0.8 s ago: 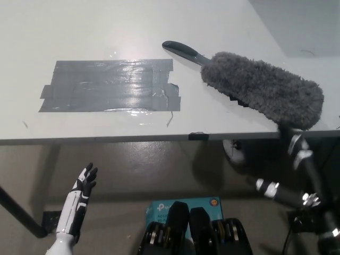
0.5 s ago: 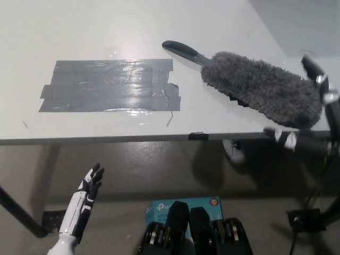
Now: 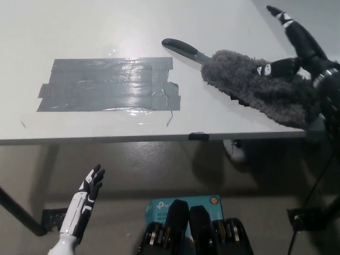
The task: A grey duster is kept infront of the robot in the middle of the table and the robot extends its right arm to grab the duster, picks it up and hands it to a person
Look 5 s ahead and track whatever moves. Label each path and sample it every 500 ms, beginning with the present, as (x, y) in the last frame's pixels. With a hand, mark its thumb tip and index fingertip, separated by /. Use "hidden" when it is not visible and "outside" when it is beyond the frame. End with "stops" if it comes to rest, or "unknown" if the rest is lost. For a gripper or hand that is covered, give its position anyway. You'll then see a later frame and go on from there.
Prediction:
grey fluffy duster: (253, 85) (254, 84) (254, 84) (255, 84) (252, 82) (246, 82) (240, 86) (234, 88) (228, 97) (219, 111) (218, 108)
left robot hand: (101, 184)/(99, 165) (101, 181)/(99, 162) (101, 180)/(99, 161) (100, 179)/(99, 161) (99, 175)/(98, 156) (99, 172)/(97, 153) (99, 173)/(97, 154) (99, 176)/(97, 157) (99, 178)/(97, 159) (99, 180)/(97, 160) (100, 177)/(98, 158)
right robot hand: (251, 72)/(267, 7) (241, 99)/(256, 61) (237, 108)/(253, 80) (240, 102)/(253, 82) (245, 96)/(254, 83) (246, 94)/(253, 85) (237, 94)/(245, 90) (229, 93)/(227, 100) (222, 101)/(212, 111) (215, 112)/(200, 123) (214, 106)/(196, 117)
human hand: outside outside outside outside outside outside outside outside outside (221, 23)/(196, 37) (218, 36)/(200, 42)

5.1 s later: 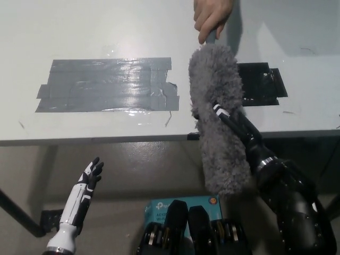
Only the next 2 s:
grey fluffy duster: (218, 107) (214, 63) hidden hidden hidden
left robot hand: (100, 177)/(98, 157) (102, 165)/(100, 146) (103, 158)/(101, 139) (102, 162)/(100, 142) (101, 169)/(99, 149)
right robot hand: (214, 105)/(195, 116) (244, 80)/(184, 93) (258, 88)/(229, 57) (249, 150)/(257, 115) (248, 171)/(254, 146)
human hand: (217, 38)/(201, 43) (208, 4)/(194, 11) outside outside outside

